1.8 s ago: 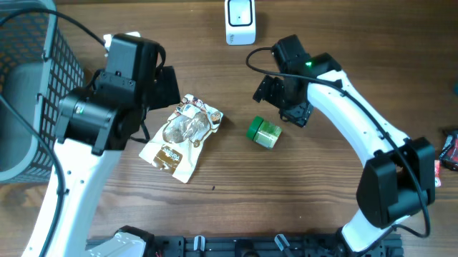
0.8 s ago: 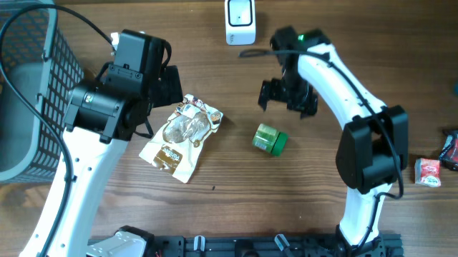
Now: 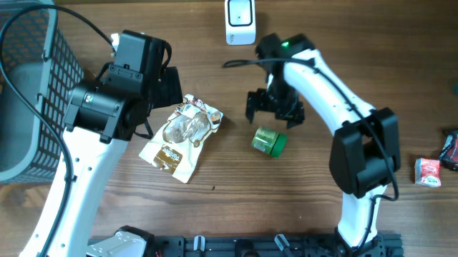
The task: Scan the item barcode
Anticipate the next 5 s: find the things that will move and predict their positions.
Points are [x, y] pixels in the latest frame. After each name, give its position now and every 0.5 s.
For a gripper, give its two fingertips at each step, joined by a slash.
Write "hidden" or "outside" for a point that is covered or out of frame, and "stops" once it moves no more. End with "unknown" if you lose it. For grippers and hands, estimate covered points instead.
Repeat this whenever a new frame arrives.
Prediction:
robot's left gripper: [123, 88]/[168, 82] [116, 92]/[162, 86] [116, 92]/[162, 86] [116, 92]/[162, 86] [113, 91]/[159, 85] [113, 87]/[159, 81] [113, 87]/[159, 81] [113, 87]/[159, 80] [92, 65]/[139, 56] [73, 74]/[119, 61] [74, 75]/[120, 62]
robot's right gripper: [251, 123]/[285, 128] [253, 144]/[286, 148] [253, 141]/[287, 144] [272, 118]/[282, 119] [292, 135]/[293, 135] [279, 144]/[280, 144] [270, 129]/[271, 129] [266, 103]/[298, 110] [256, 113]/[291, 117] [256, 130]/[291, 136] [250, 133]/[283, 139]

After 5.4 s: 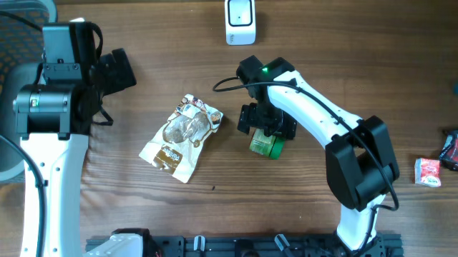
small jar with green lid: [267, 144] [268, 144] [268, 144] [269, 145] [267, 146] [263, 146] [256, 141] [249, 126] [243, 109] [238, 83] [239, 30]
robot's right gripper: [249, 132]/[283, 139] [254, 137]/[287, 146] [253, 135]/[287, 142] [256, 143]/[289, 150] [251, 138]/[284, 145] [251, 140]/[279, 146] [242, 134]/[270, 143] [241, 113]/[264, 131] [234, 98]/[251, 122] [228, 68]/[243, 81] [232, 19]/[254, 22]

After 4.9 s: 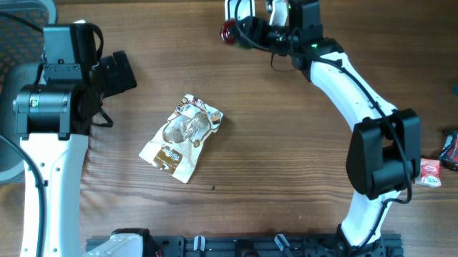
small jar with green lid: [238, 34] [243, 18] [245, 8] [239, 8] [234, 7] hidden hidden hidden hidden hidden [418, 98]
robot's right gripper: [231, 27]/[251, 31] outside outside [228, 4]/outside [222, 6]/outside outside outside outside outside [339, 43]/[370, 46] [423, 87]/[451, 104]

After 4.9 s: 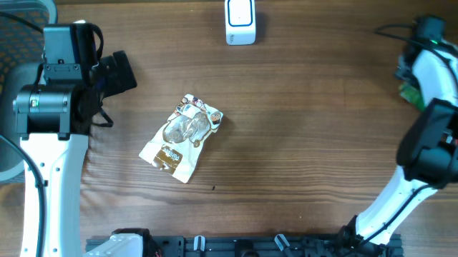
small jar with green lid: [414, 94] [432, 111] [434, 114] stops
white and brown snack pouch: [182, 138] [182, 138] [182, 138] [182, 138] [182, 138] [182, 138] [183, 137] [184, 137] [188, 139] [197, 140] [205, 138]
robot's left gripper: [75, 79]/[121, 67] [75, 79]/[121, 67] [75, 79]/[121, 67] [74, 78]/[120, 65] [93, 81]/[137, 70] [122, 107]/[158, 96] [135, 150]/[168, 138] [158, 147]/[159, 147] [170, 151]/[170, 151] [173, 154]/[173, 154] [173, 154]/[173, 154]
robot's right gripper: [414, 77]/[441, 91] [434, 93]/outside [332, 26]/[365, 49] [229, 137]/[258, 146] [203, 147]/[220, 155] [199, 145]/[211, 153] [202, 135]/[211, 142] [206, 133]/[208, 135] [205, 130]/[211, 136] [218, 141]/[218, 141] [224, 133]/[224, 133]

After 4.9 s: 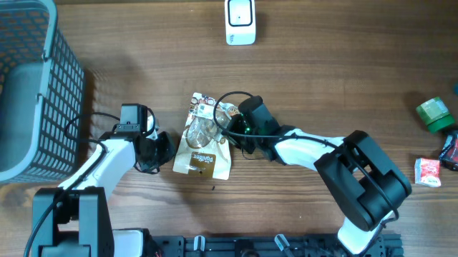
white and brown snack pouch: [205, 136] [205, 143] [216, 130] [223, 128] [230, 125] [235, 124] [239, 130] [242, 134] [243, 135] stops
robot's left gripper: [173, 154]/[173, 154] [173, 154]/[173, 154] [173, 154]/[173, 154] [164, 154]/[189, 139] [164, 154]/[189, 139] [164, 154]/[189, 139] [175, 145]/[197, 129] [209, 116]/[210, 116] [225, 137]/[225, 137] [227, 141]/[227, 141] [227, 141]/[227, 141]
robot's right gripper: [225, 134]/[225, 134] [216, 128]/[216, 128] [228, 114]/[228, 114] [245, 101]/[245, 101] [246, 104]/[245, 104] [245, 108]/[245, 108] [252, 120]/[252, 120] [253, 120]/[253, 120] [253, 120]/[253, 120] [247, 121]/[261, 140] [236, 130]/[252, 142]

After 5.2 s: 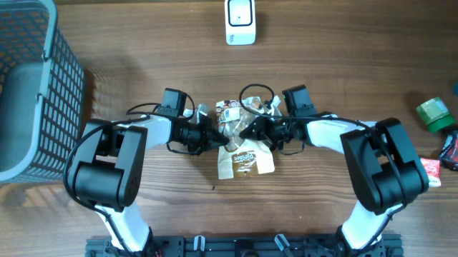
white and brown snack pouch: [243, 138] [242, 137] [248, 129] [251, 108] [238, 77] [251, 58] [278, 18] [270, 21] [262, 24] [266, 24] [273, 22]
robot's left gripper: [227, 142]/[227, 142] [225, 146]/[238, 130] [208, 142]/[223, 122] [178, 124]/[203, 110] [168, 125]/[195, 111] stops
robot's right gripper: [242, 136]/[247, 141] [245, 137]/[245, 137] [263, 115]/[263, 115] [257, 101]/[257, 101] [253, 71]/[253, 71] [261, 44]/[261, 45] outside outside [254, 16]/[254, 16] [254, 20]/[254, 20] [251, 19]/[251, 19]

